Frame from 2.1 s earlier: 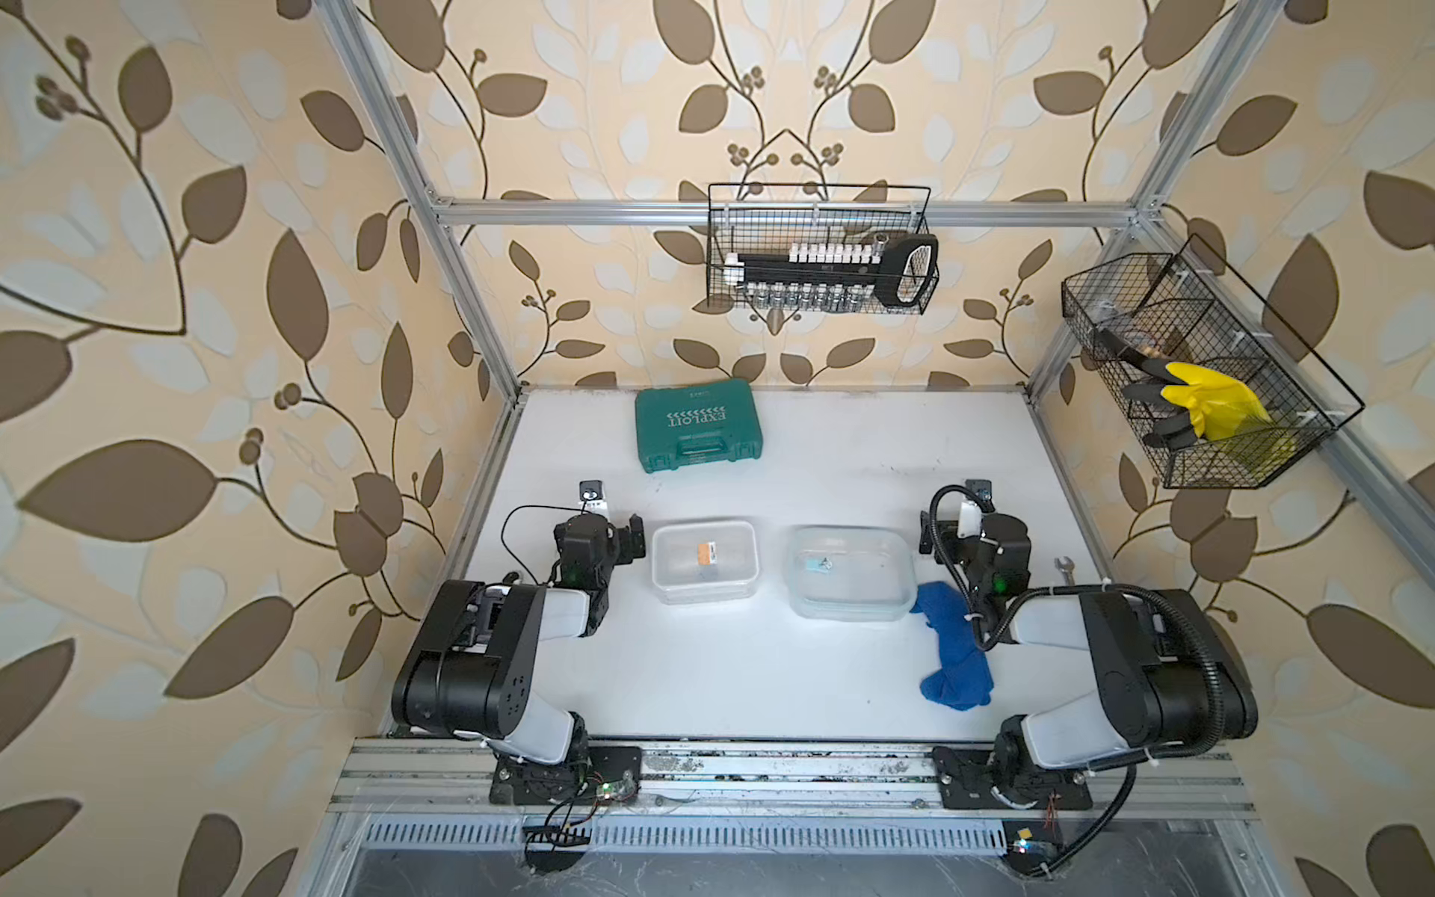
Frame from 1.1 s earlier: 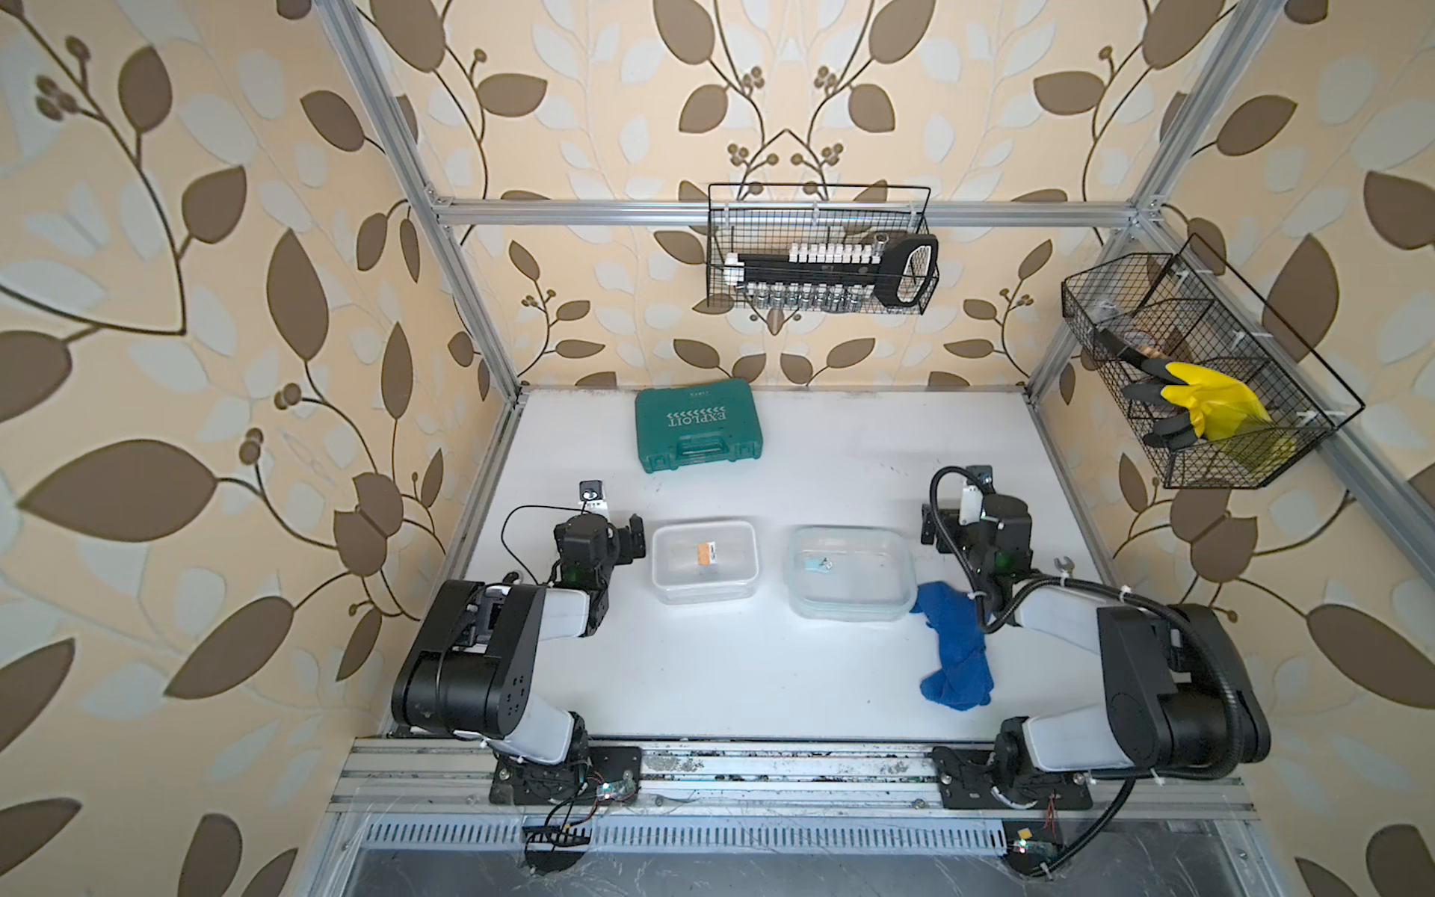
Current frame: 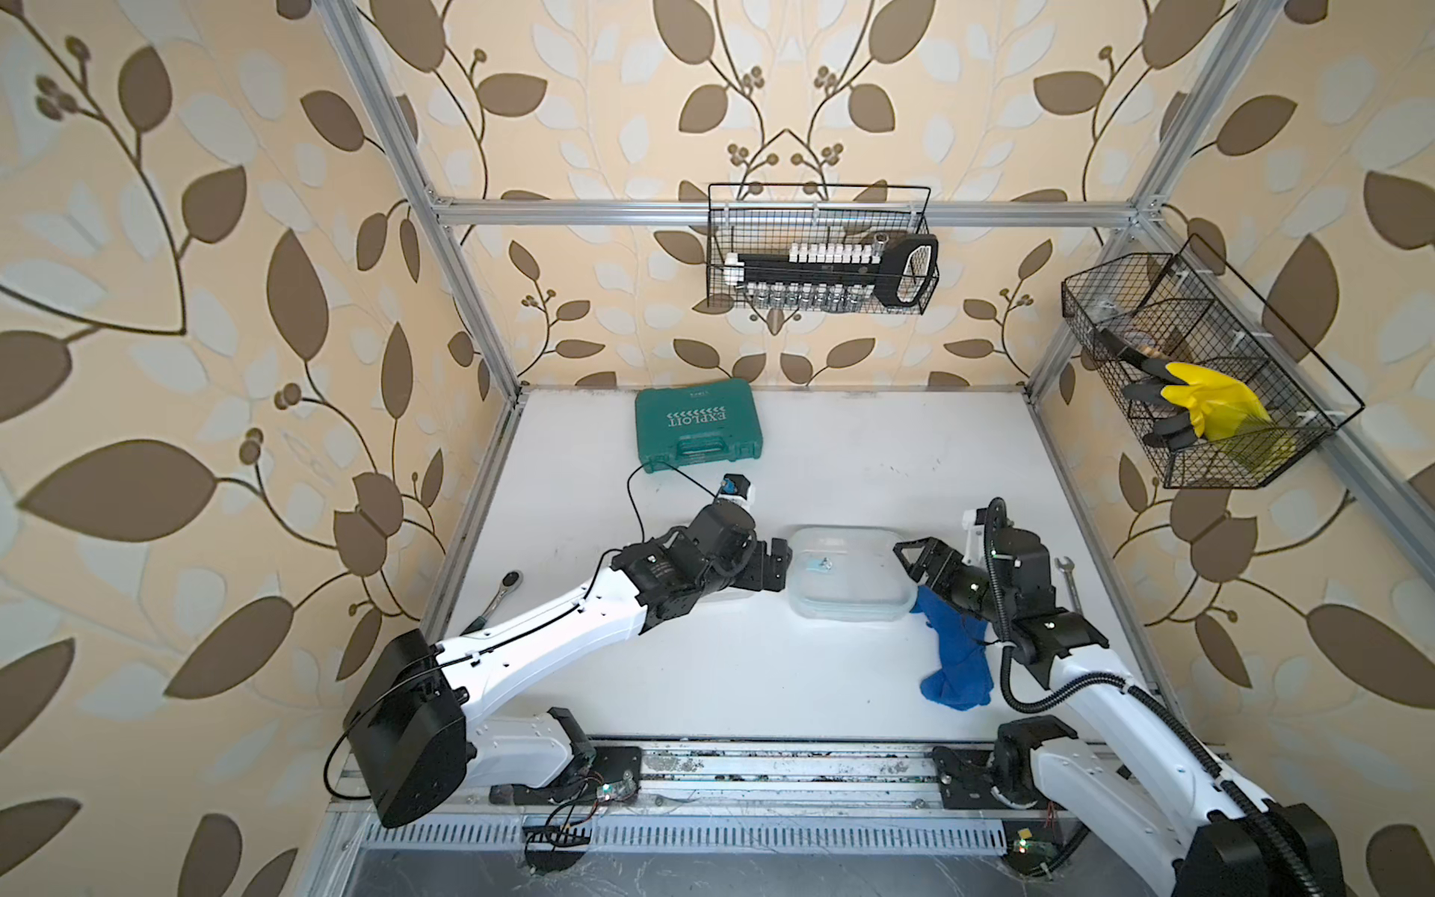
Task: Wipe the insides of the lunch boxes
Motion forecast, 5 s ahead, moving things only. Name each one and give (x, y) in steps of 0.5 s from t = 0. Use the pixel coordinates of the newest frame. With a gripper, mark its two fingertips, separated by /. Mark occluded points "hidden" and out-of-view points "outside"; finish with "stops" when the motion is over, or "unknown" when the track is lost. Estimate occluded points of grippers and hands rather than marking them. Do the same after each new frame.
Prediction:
large clear lunch box with blue valve: (850, 572) (850, 572) (850, 572) (849, 572) (848, 568) (853, 561) (852, 554) (845, 547) (831, 539) stops
small clear lunch box with orange valve: (704, 558) (704, 558) (700, 557) (694, 555) (685, 554) stops
robot's left gripper: (731, 544)/(787, 551) (770, 595)/(823, 592) (780, 610)/(832, 603) (785, 587)/(833, 574) (794, 565)/(830, 546) (803, 551)/(822, 538) (805, 543)/(820, 532) (786, 545)/(802, 533) (772, 542)/(788, 531) (770, 540)/(771, 539) (754, 551)/(773, 541)
robot's right gripper: (896, 548)/(926, 570) (872, 573)/(905, 595) (863, 561)/(896, 583) (864, 564)/(903, 580) (851, 564)/(893, 571) (856, 561)/(896, 570) (862, 558)/(896, 567) (849, 548)/(879, 556) (836, 537)/(863, 544) stops

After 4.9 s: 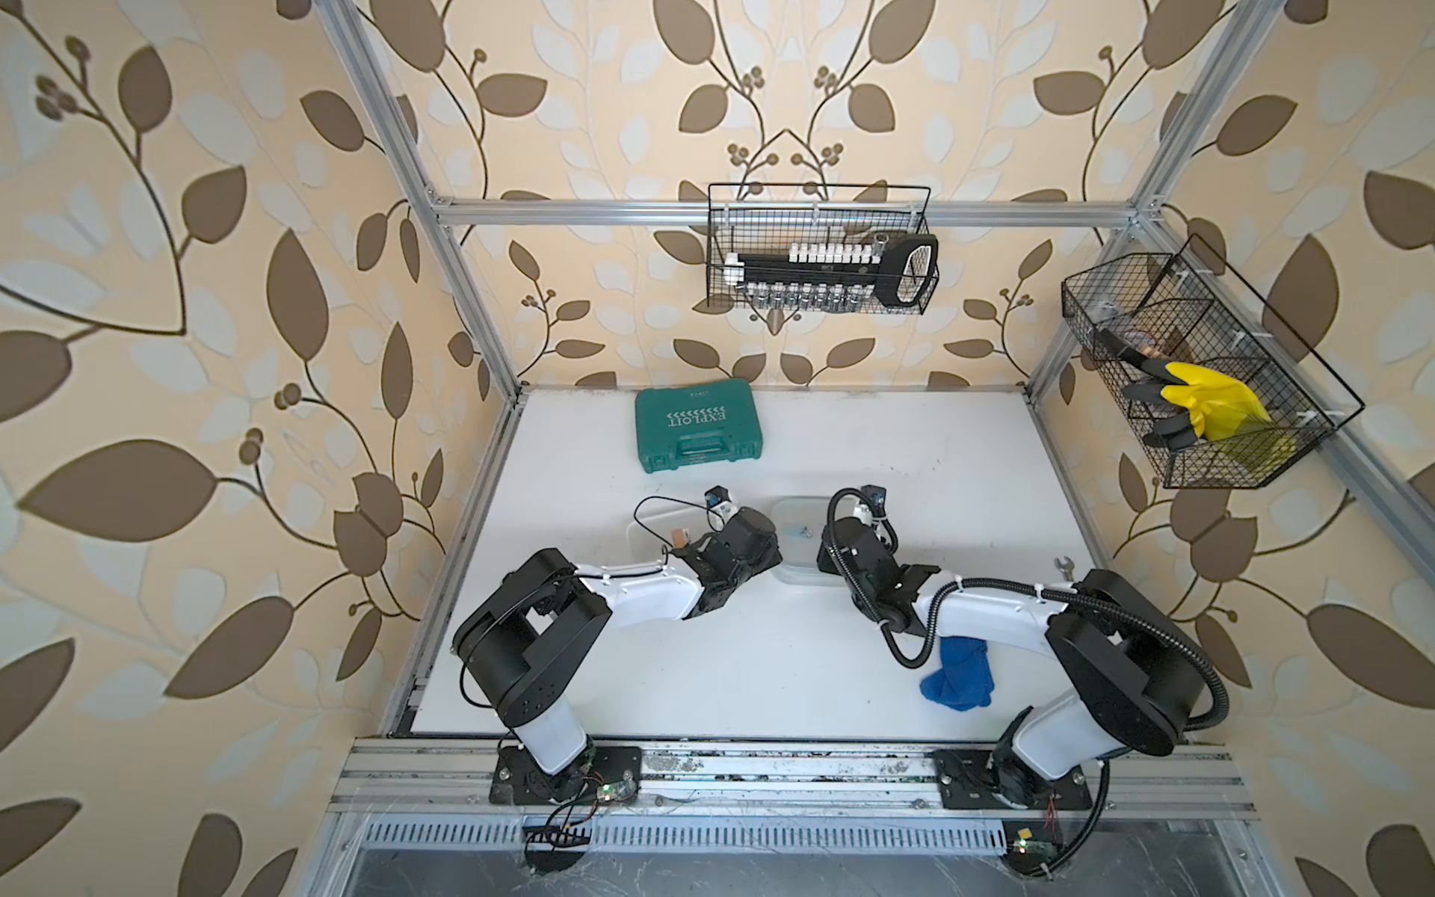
small clear lunch box with orange valve: (677, 549) (668, 547) (668, 545) (670, 543) (638, 544) (626, 545) stops
robot's left gripper: (758, 548)/(773, 540) (757, 556)/(772, 541) (761, 550)/(772, 533) (769, 541)/(778, 526) (775, 548)/(784, 529) (779, 557)/(787, 540) (774, 558)/(783, 538) (764, 554)/(775, 533) (766, 541)/(775, 521) (767, 526)/(776, 506) (776, 525)/(784, 505)

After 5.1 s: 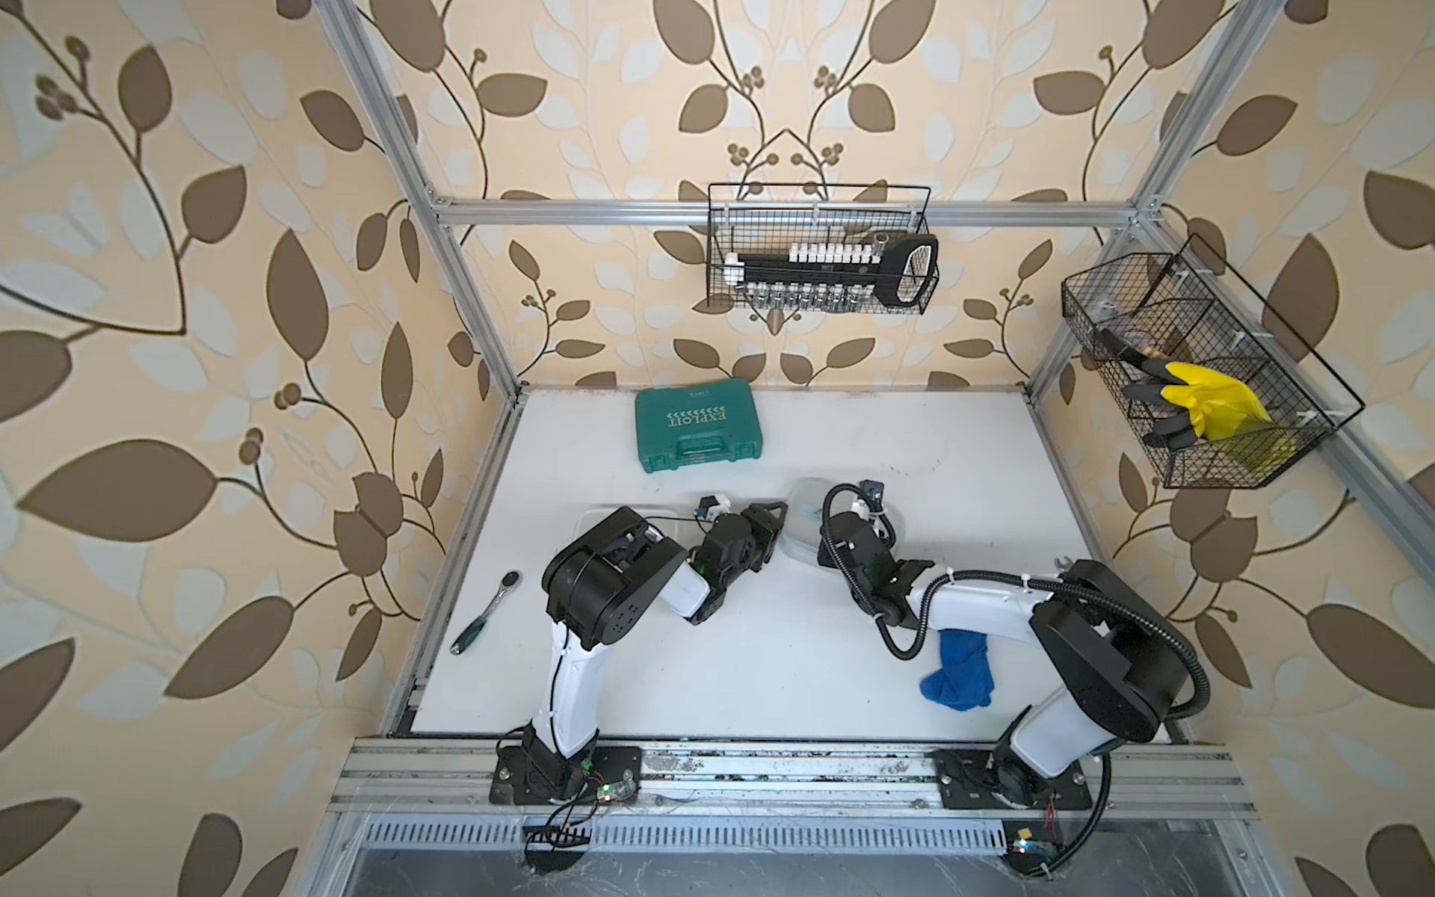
robot's right gripper: (829, 530)/(855, 535) (829, 529)/(855, 534) (829, 528)/(855, 533) (827, 526)/(853, 531) (827, 526)/(852, 531) (827, 526)/(852, 531) (827, 526)/(852, 531) (827, 525)/(852, 530) (822, 524)/(851, 528) (862, 534)/(898, 544) (877, 551)/(910, 566)

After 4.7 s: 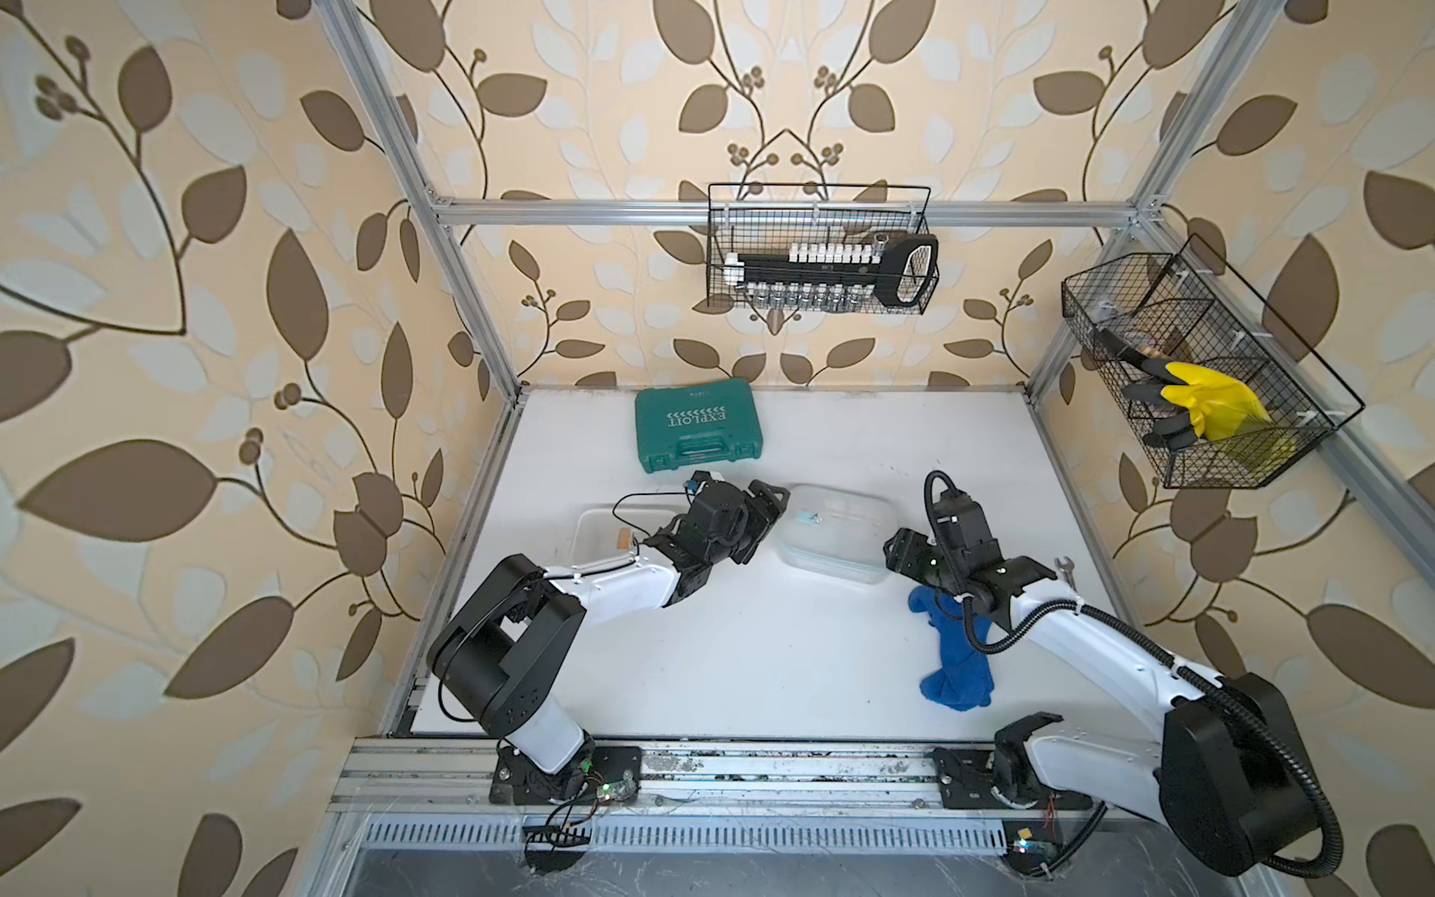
robot's left gripper: (763, 527)/(787, 492) (770, 464)/(814, 444) (788, 465)/(828, 463) (774, 496)/(812, 490) (758, 494)/(801, 487) (793, 504)/(843, 511) (787, 520)/(836, 527) (799, 524)/(850, 534) (809, 526)/(857, 535) stops
robot's right gripper: (885, 547)/(919, 561) (874, 547)/(904, 562) (866, 537)/(891, 548) (857, 525)/(881, 536) (873, 516)/(900, 533) (874, 532)/(895, 554) (871, 531)/(882, 553) (876, 528)/(882, 550) (871, 527)/(875, 548) stops

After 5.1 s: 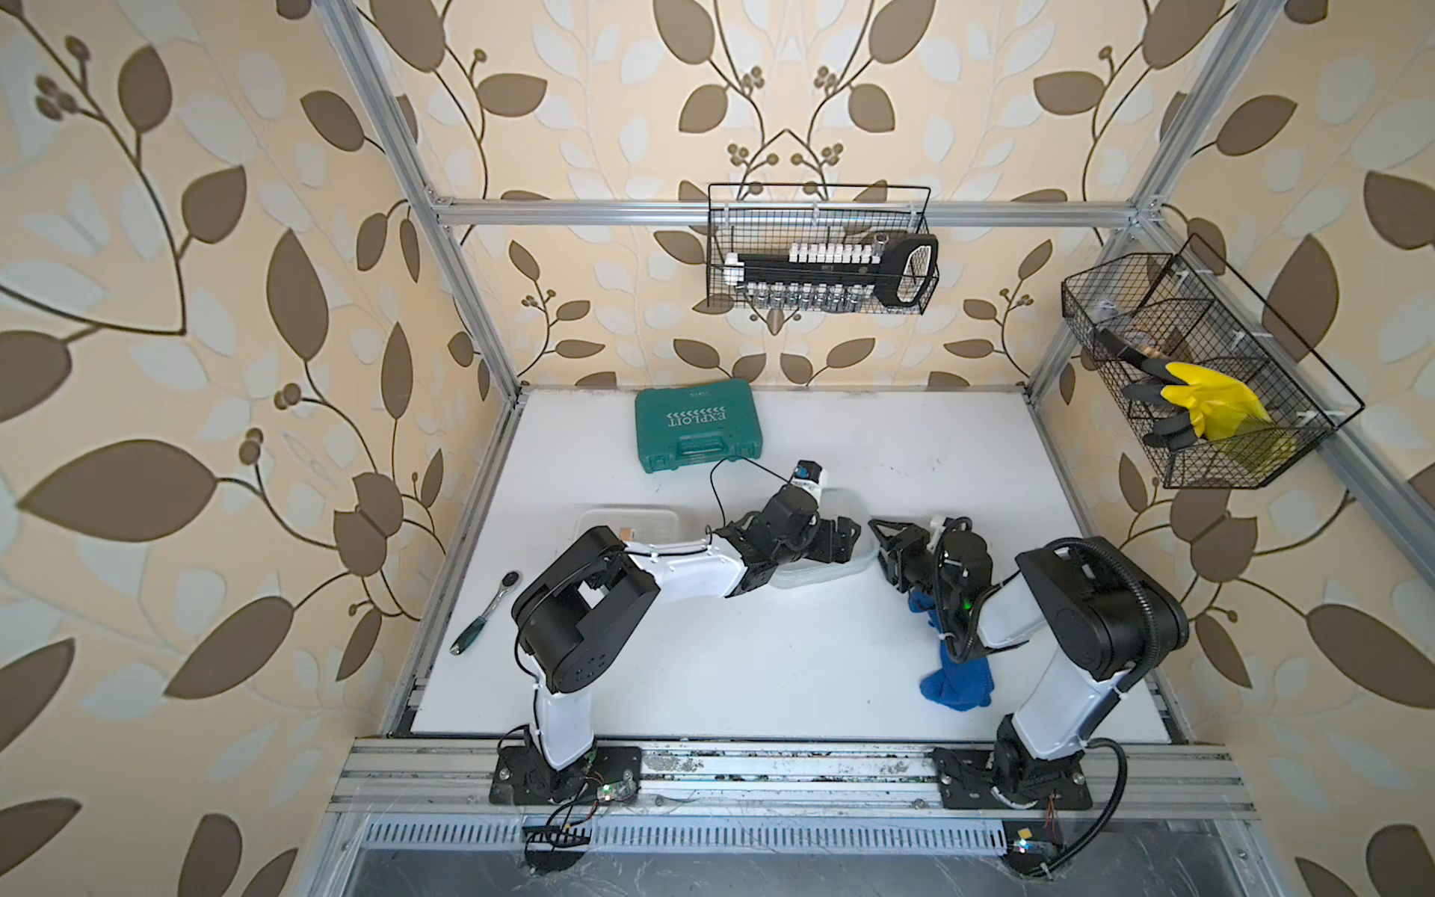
robot's left gripper: (815, 525)/(858, 532) (816, 525)/(859, 533) (824, 530)/(859, 537) (831, 533)/(856, 538) (836, 534)/(855, 538) (825, 535)/(865, 541) (753, 483)/(799, 483) (752, 518)/(794, 519) (749, 541)/(790, 537) (761, 577)/(806, 571) (734, 536)/(787, 530)
robot's right gripper: (871, 523)/(872, 542) (869, 521)/(872, 539) (867, 518)/(867, 533) (868, 521)/(867, 533) (870, 528)/(870, 530) (875, 512)/(882, 527) (874, 525)/(891, 547) (837, 557)/(858, 576) (836, 530)/(858, 549) (817, 491)/(836, 509) (849, 490)/(867, 512)

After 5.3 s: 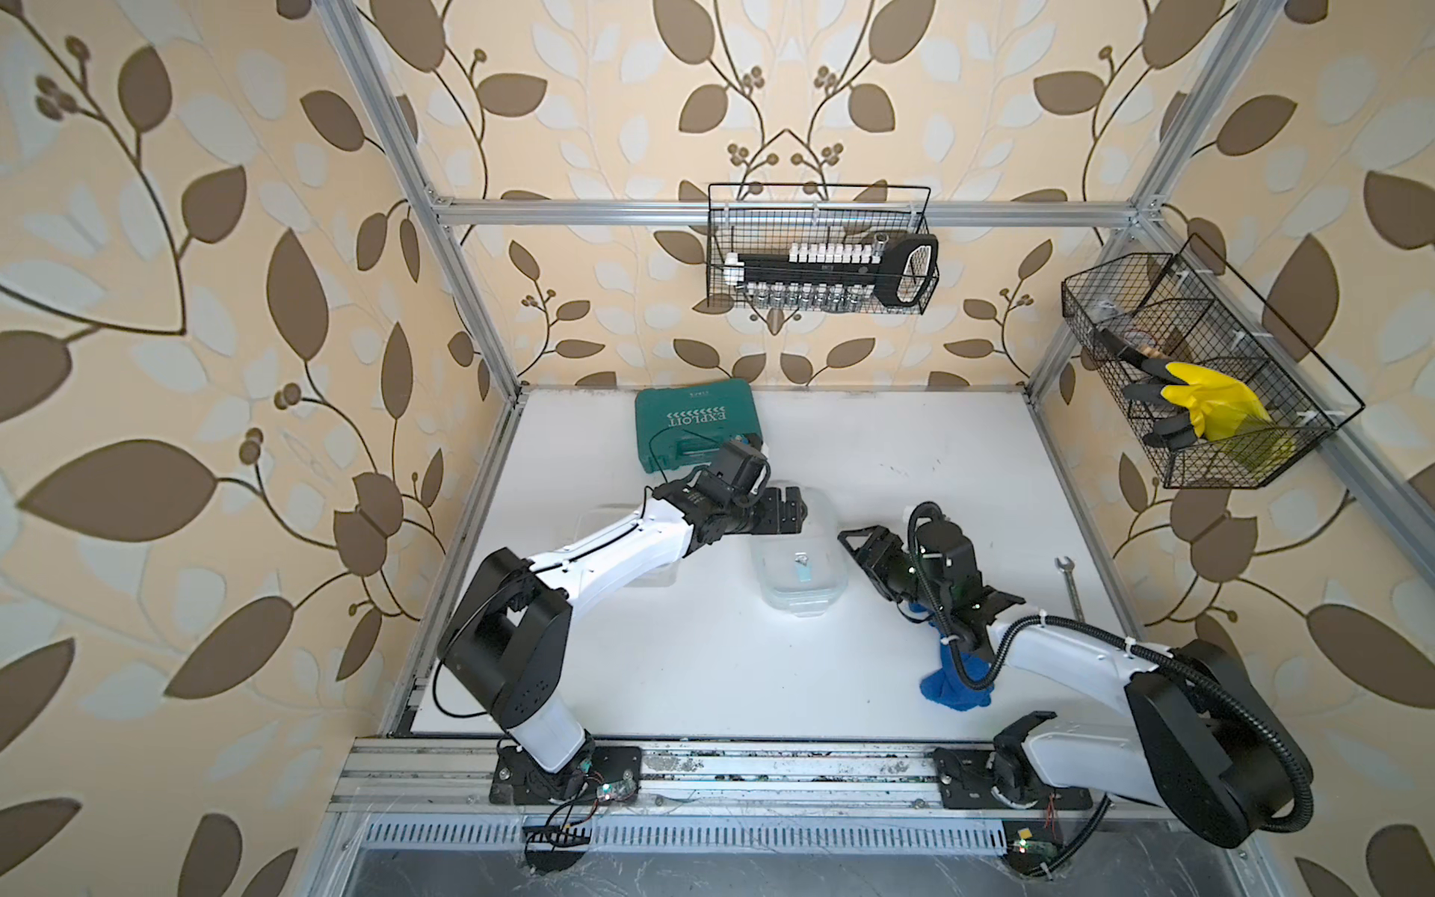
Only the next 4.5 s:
robot's left gripper: (754, 513)/(806, 511) (766, 525)/(815, 523) (774, 523)/(825, 525) (781, 530)/(829, 531) (791, 531)/(830, 531) (803, 535)/(831, 535) stops

